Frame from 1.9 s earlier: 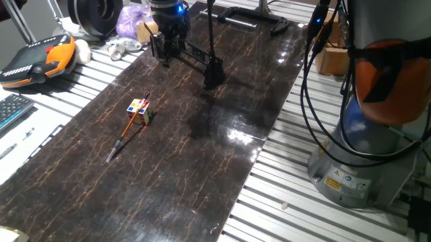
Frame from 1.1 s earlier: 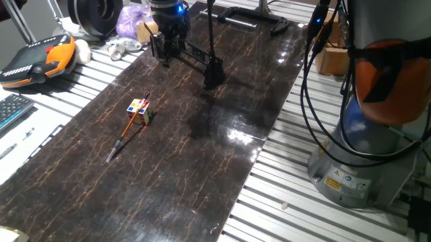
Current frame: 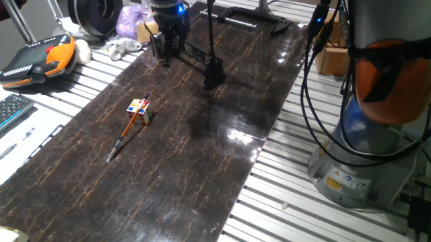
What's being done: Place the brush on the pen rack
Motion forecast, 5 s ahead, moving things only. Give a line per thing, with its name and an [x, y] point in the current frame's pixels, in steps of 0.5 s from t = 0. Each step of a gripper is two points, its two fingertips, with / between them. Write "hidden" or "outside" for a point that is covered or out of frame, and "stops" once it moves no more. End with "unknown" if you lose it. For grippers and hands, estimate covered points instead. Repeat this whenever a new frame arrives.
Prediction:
gripper: [166, 65]/[182, 49] [169, 63]/[180, 56] [175, 60]/[175, 60] [172, 64]/[172, 64] [162, 77]/[162, 77] [154, 88]/[155, 88] [148, 98]/[148, 98] [145, 103]/[145, 103] stops

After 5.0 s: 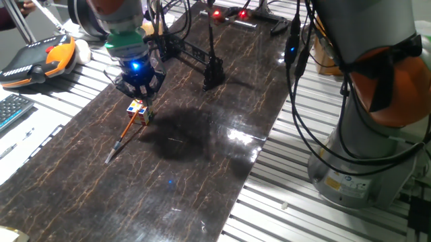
gripper: [145, 103]/[145, 103] [145, 103]/[145, 103] [144, 104]/[144, 104] [131, 108]/[144, 109] [123, 111]/[138, 113] [120, 117]/[134, 120] [119, 120]/[133, 124] [119, 124]/[132, 128] [119, 128]/[132, 132] [119, 129]/[132, 133] [122, 130]/[132, 133]

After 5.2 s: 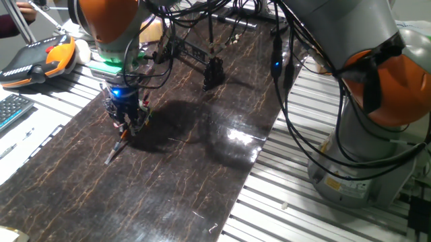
orange-handled brush: [127, 130] [129, 130] [132, 119] [140, 104] [145, 97] [149, 94] [149, 94] [152, 92] [155, 86] [158, 79] [161, 70]
gripper: [123, 130]/[132, 133] [128, 127]/[129, 128] [132, 112]/[133, 112] [139, 97]/[140, 97] [146, 88]/[147, 88] [148, 87]/[149, 87] [148, 87]/[149, 87] [148, 86]/[150, 86] [153, 79]/[154, 79] [157, 72]/[158, 72] [160, 65]/[161, 65]

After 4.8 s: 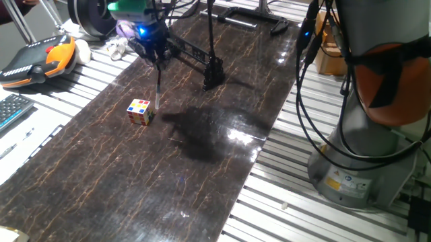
orange-handled brush: [160, 73] [163, 66] [166, 57] [166, 56] [166, 56] [166, 56] [164, 54] [161, 46] [161, 42] [160, 38] [161, 36]
gripper: [158, 67]/[160, 67] [163, 60]/[164, 60] [167, 49]/[169, 50] [167, 48]/[168, 49] [166, 49]/[168, 49] [166, 48]/[168, 48] [165, 46]/[166, 46] [161, 39]/[163, 39] [159, 32]/[161, 32] [159, 30]/[161, 31] [160, 28]/[162, 28]

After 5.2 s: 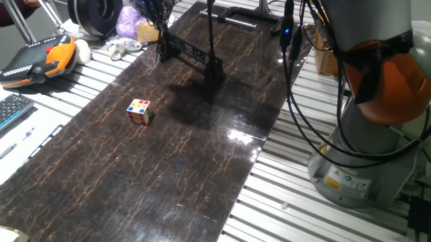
orange-handled brush: [161, 36] [161, 36] [161, 36] [162, 36] [163, 35] [164, 35] [167, 35] [178, 33] [179, 33] [179, 33] [183, 34]
gripper: [160, 28]/[162, 28] [160, 29]/[161, 29] [160, 29]/[162, 29] [162, 28]/[164, 29] [162, 28]/[164, 28] [162, 28]/[165, 29] [161, 28]/[166, 29] [168, 22]/[168, 22] [169, 17]/[169, 17] [165, 27]/[165, 27] [164, 38]/[164, 38]

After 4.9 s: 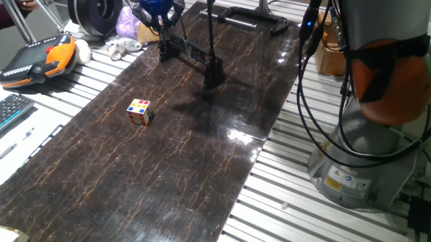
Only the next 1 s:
gripper: [164, 38]/[164, 38] [165, 47]/[165, 47] [167, 50]/[167, 50]

